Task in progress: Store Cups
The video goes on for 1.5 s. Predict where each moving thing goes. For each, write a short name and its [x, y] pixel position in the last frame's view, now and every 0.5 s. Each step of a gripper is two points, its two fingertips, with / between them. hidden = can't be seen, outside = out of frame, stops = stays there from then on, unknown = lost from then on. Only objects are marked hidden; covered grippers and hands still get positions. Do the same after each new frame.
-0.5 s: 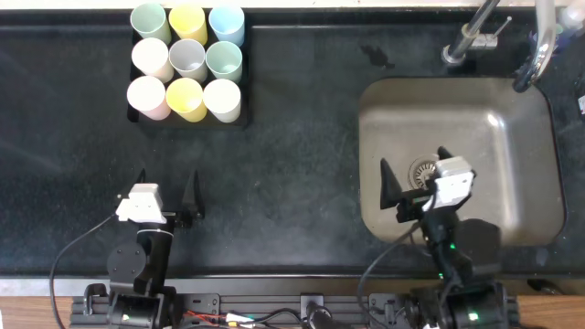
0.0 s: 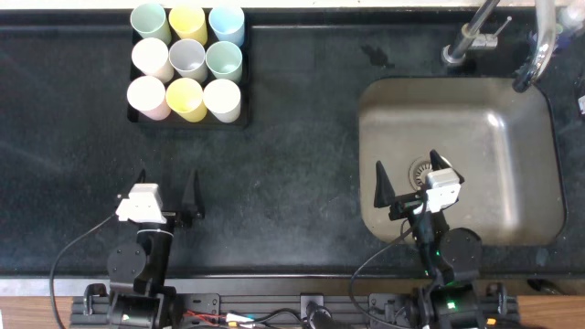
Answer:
robot's right gripper: [383, 162]/[433, 152] [388, 171]/[438, 164] stops

